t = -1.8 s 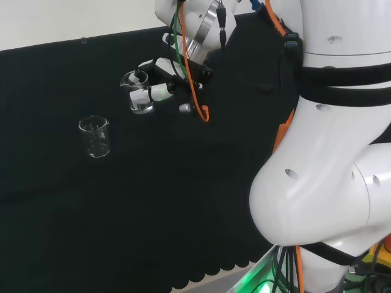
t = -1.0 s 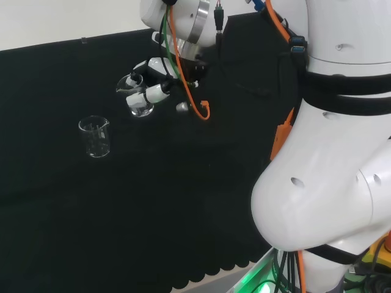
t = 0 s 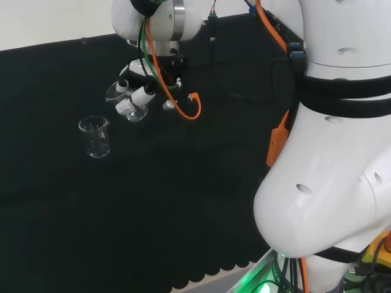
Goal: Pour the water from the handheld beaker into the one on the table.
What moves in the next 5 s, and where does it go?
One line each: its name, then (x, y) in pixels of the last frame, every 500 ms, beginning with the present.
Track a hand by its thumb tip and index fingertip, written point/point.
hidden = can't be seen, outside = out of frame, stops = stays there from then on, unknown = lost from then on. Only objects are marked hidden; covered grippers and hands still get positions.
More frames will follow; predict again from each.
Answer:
clear glass beaker: (127, 101) (123, 106) (119, 110) (119, 109) (119, 109) (118, 109) (117, 110) (117, 110) (117, 109) stops
robot hand: (118, 109)/(119, 89) (114, 114)/(114, 93) (109, 119)/(109, 98) (110, 119)/(110, 98) (110, 120)/(109, 98) (109, 120)/(107, 98) stops

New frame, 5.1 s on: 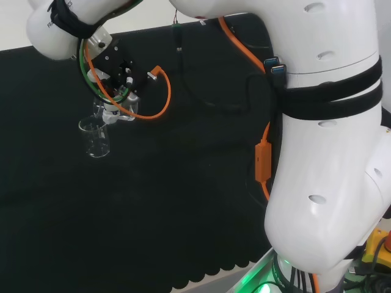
clear glass beaker: (115, 106) (115, 106) (115, 106) (116, 107) (117, 107) (119, 107) (120, 106) (116, 105) (108, 102) (103, 103) (108, 105)
robot hand: (108, 120)/(105, 98) (109, 121)/(105, 98) (109, 121)/(105, 98) (110, 122)/(106, 99) (111, 124)/(107, 100) (113, 123)/(108, 99) (114, 123)/(109, 99) (110, 121)/(106, 97) (102, 118)/(98, 95) (98, 119)/(93, 95) (103, 122)/(98, 99)

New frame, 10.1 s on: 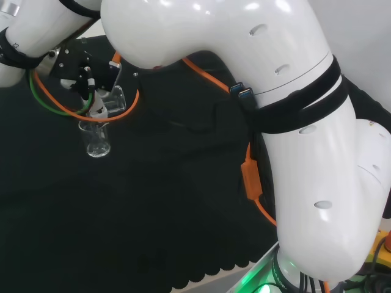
robot's hand: (98, 105) (101, 107) (99, 104) (98, 105) (105, 109) (97, 105) (99, 106) (95, 104) (92, 104) (95, 105) (91, 102)

